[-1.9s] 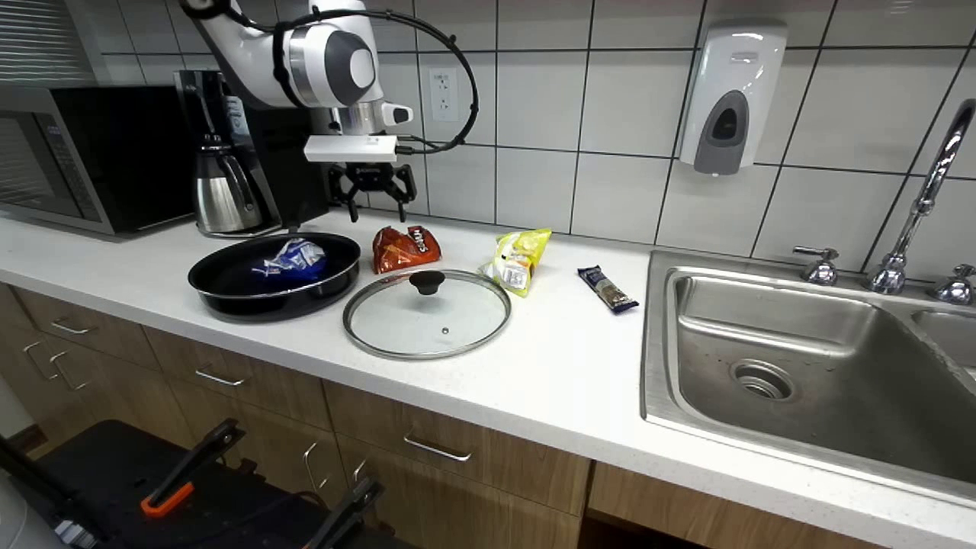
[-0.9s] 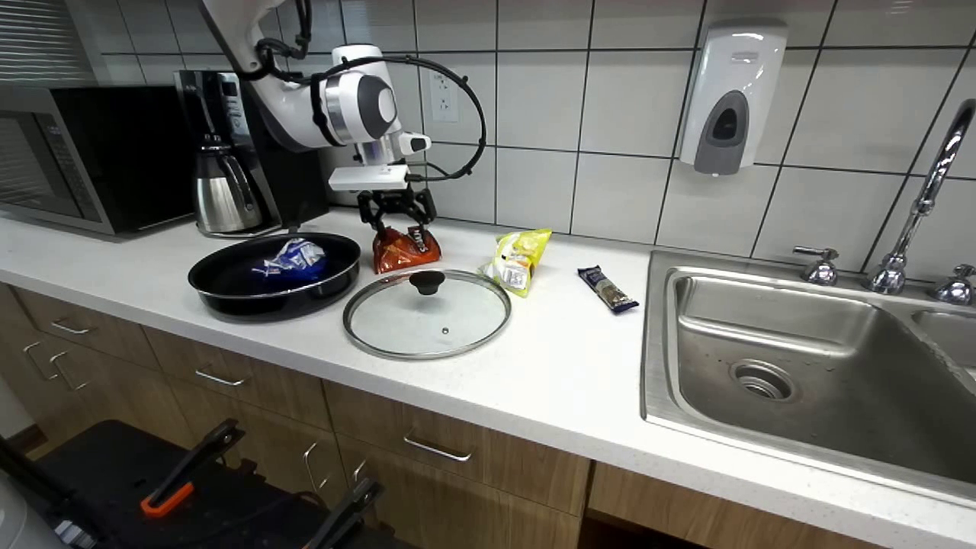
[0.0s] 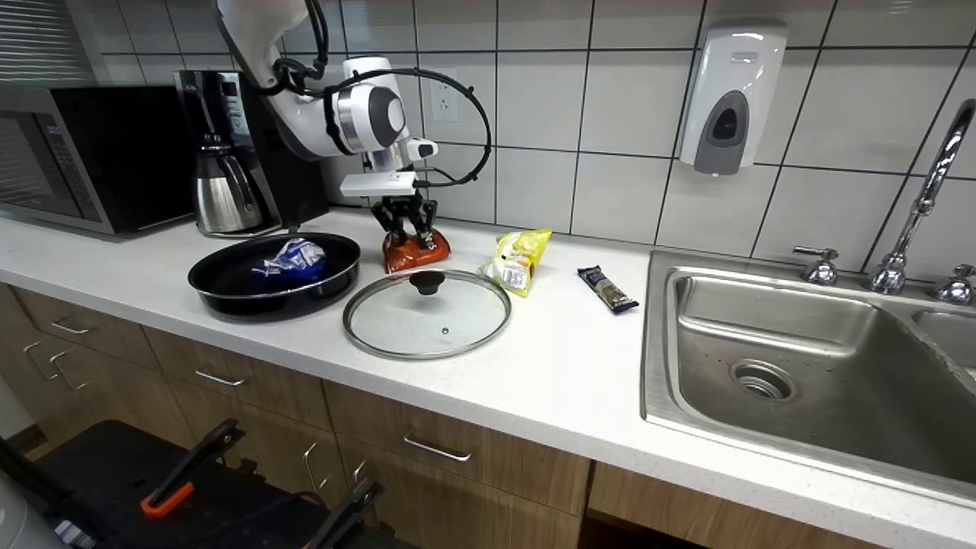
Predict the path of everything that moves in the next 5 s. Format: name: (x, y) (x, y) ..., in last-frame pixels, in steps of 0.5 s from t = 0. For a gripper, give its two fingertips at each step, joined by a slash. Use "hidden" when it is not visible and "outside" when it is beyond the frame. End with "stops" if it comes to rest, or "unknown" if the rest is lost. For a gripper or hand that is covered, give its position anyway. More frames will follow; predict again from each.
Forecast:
red chip bag: (415, 250) (415, 250) (411, 245) (405, 221) (378, 206) (348, 209) (327, 223) (308, 239) (313, 250) (317, 262) (318, 266)
gripper: (423, 247)/(405, 248) (413, 248)/(413, 248) (411, 242)/(410, 242) (406, 217)/(405, 217) (379, 202)/(379, 202) (345, 203)/(345, 203) (325, 215)/(325, 215) (307, 231)/(306, 231) (312, 245)/(311, 246) (318, 260)/(318, 260) (305, 264)/(305, 264)

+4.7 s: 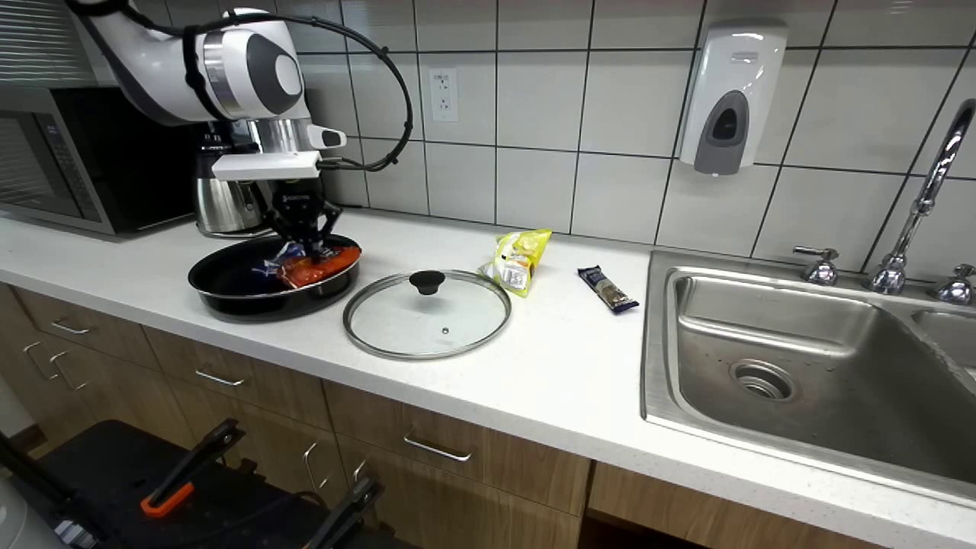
gripper: (314, 262)/(314, 262) (307, 267)/(306, 267) (324, 269)/(323, 269) (331, 266)/(326, 266) (344, 250)/(311, 251) (366, 220)/(318, 222) (397, 210)/(347, 213) (442, 219)/(390, 222) (479, 230)/(427, 233) (499, 238)/(449, 242) (503, 238)/(455, 242)

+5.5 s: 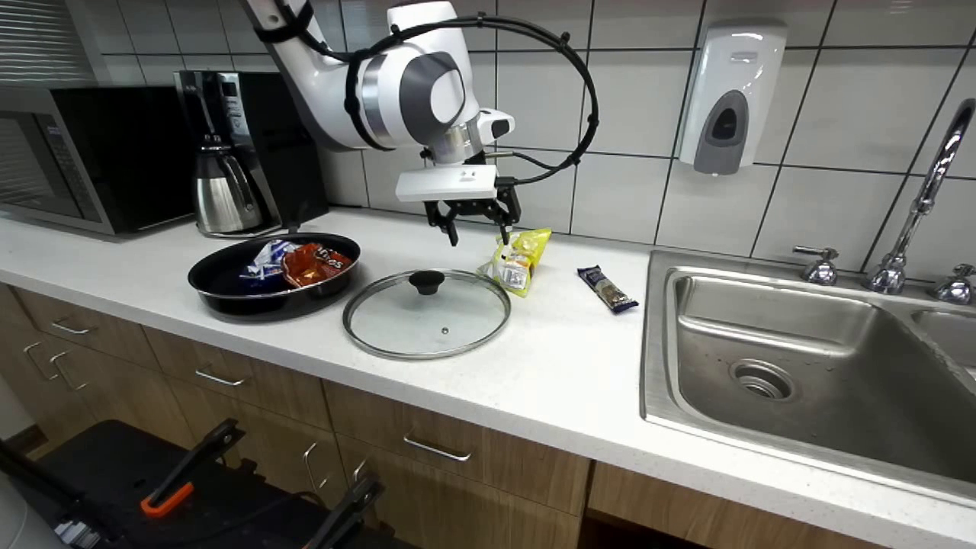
yellow chip bag: (517, 261) (517, 261) (517, 261) (517, 261) (517, 261) (517, 261) (515, 260) (511, 255) (497, 232) (460, 215) (420, 205)
gripper: (504, 242)/(456, 245) (510, 244)/(464, 245) (513, 246)/(470, 247) (513, 251)/(471, 250) (518, 253)/(479, 252) (508, 256)/(492, 256) (504, 256)/(504, 256) (503, 252)/(503, 252) (492, 227)/(491, 227) (453, 206)/(453, 206) (416, 195)/(416, 195)

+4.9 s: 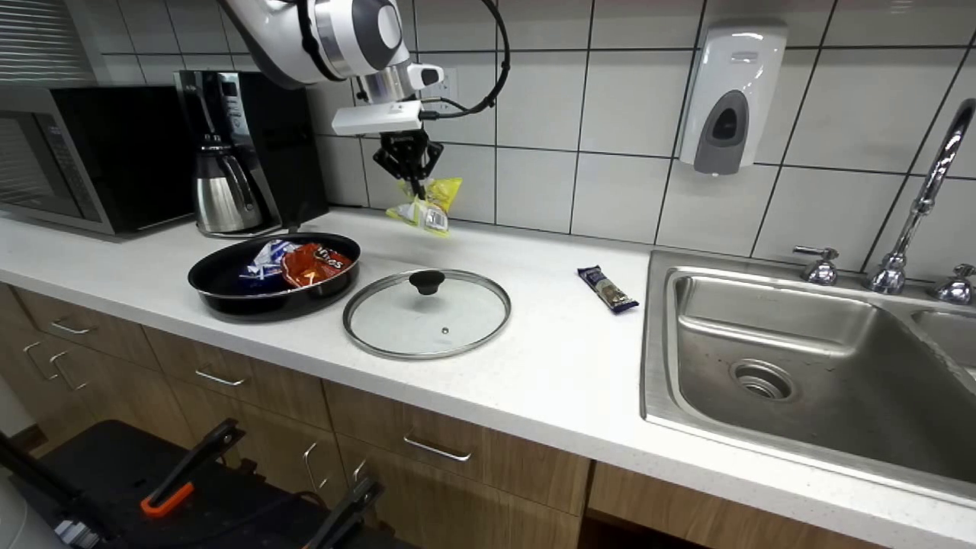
yellow chip bag: (425, 206) (386, 198) (339, 198) (304, 201) (276, 198) (254, 201) (241, 219) (238, 236) (241, 250) (247, 260) (253, 266)
gripper: (421, 197)/(421, 197) (382, 187)/(382, 187) (336, 187)/(336, 187) (302, 187)/(302, 187) (279, 183)/(278, 183) (251, 181)/(251, 181) (240, 201)/(240, 201) (232, 217)/(231, 217) (237, 229)/(236, 229) (247, 243)/(246, 243) (253, 250)/(252, 250)

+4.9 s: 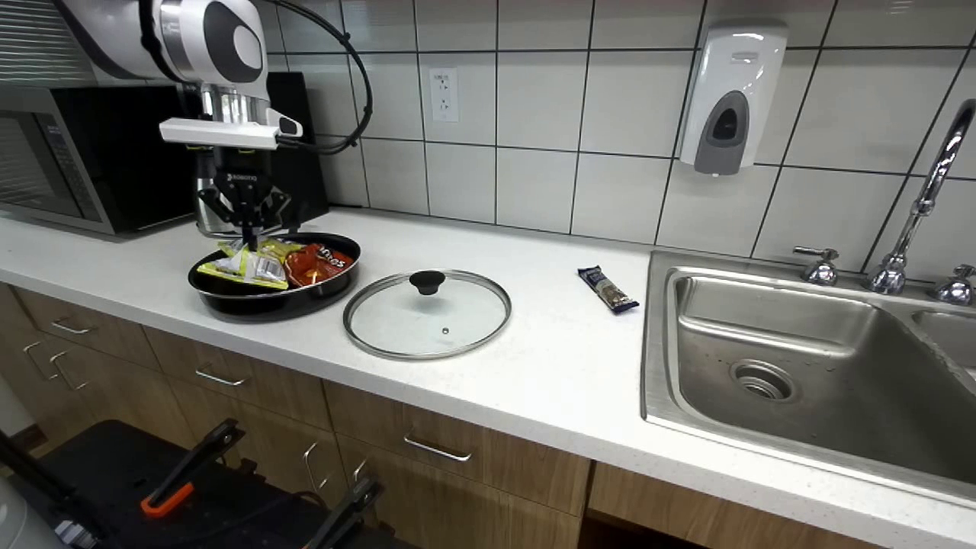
gripper: (252, 248)/(251, 248) (255, 255)/(254, 255) (252, 263)/(251, 263) (249, 267)/(249, 267) (259, 265)/(233, 263) (273, 255)/(217, 250) (262, 233)/(203, 226) (276, 216)/(218, 209) (309, 212)/(253, 208) (332, 220)/(277, 216) (371, 223)/(317, 221)

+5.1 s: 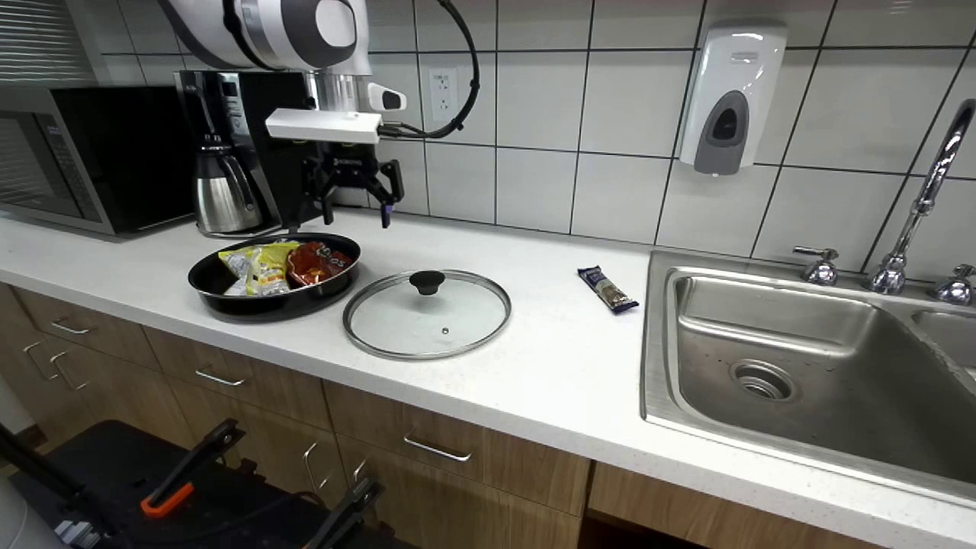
glass lid with black knob: (427, 313) (427, 313) (427, 313) (427, 313) (427, 313) (427, 313) (427, 313) (427, 313) (428, 312) (433, 305) (439, 285)
gripper: (385, 226)/(332, 224) (421, 236)/(368, 235) (430, 250)/(374, 248) (445, 258)/(390, 256) (450, 271)/(396, 271) (457, 275)/(404, 277) (457, 277)/(406, 279) (452, 281)/(406, 283) (446, 284)/(412, 286) (451, 277)/(417, 280) (455, 253)/(421, 258)

